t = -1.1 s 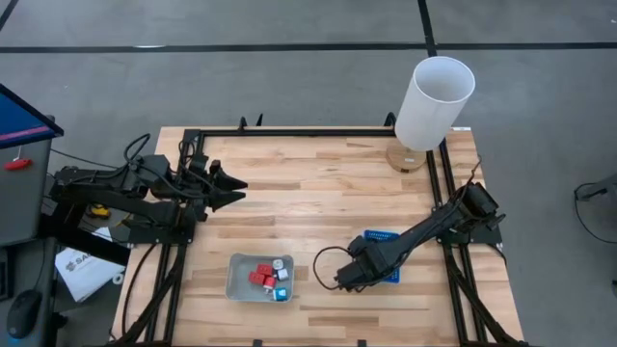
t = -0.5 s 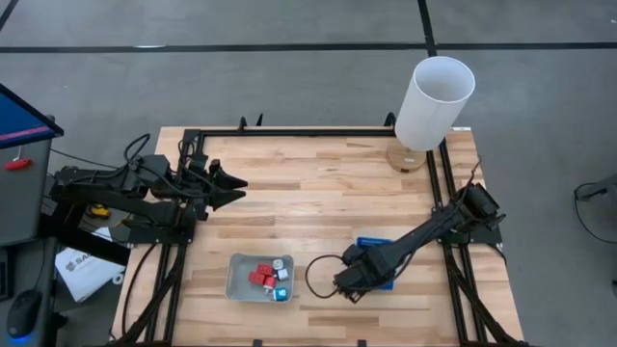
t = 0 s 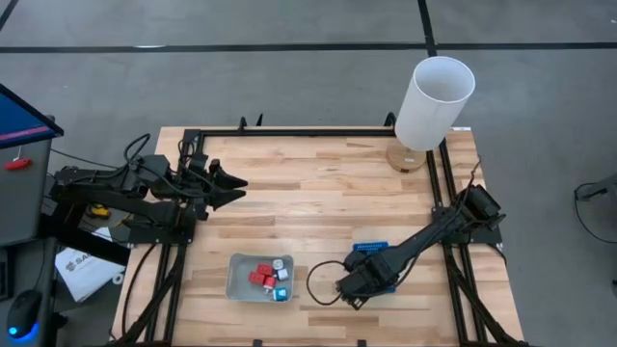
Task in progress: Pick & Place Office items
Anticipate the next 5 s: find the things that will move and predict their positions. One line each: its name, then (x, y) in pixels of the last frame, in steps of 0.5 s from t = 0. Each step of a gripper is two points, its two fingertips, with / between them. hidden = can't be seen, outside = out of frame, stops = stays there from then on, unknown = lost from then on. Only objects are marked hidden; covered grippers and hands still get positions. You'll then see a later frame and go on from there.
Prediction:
robot's left gripper: (249, 183)/(247, 192) (249, 183)/(247, 192) (249, 183)/(247, 192) (249, 183)/(247, 192) (195, 158)/(193, 169) (221, 173)/(222, 183) (236, 187)/(236, 196) (245, 195)/(247, 206) (250, 209)/(250, 219) stops
robot's right gripper: (362, 290)/(373, 278) (359, 289)/(370, 278) (360, 292)/(372, 280) (358, 280)/(369, 268) (365, 225)/(377, 216) (375, 207)/(386, 201) (377, 197)/(388, 193) (379, 187)/(388, 184) (376, 186)/(384, 179) (340, 214)/(342, 194) (363, 231)/(358, 214)

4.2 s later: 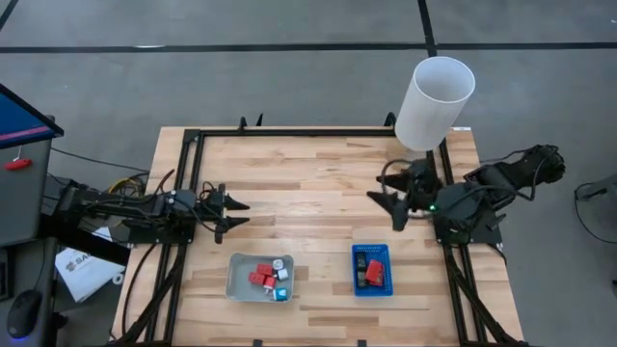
robot's right gripper: (368, 191)/(377, 178) (332, 225)/(330, 205) (381, 229)/(376, 212) (391, 217)/(390, 204) stops

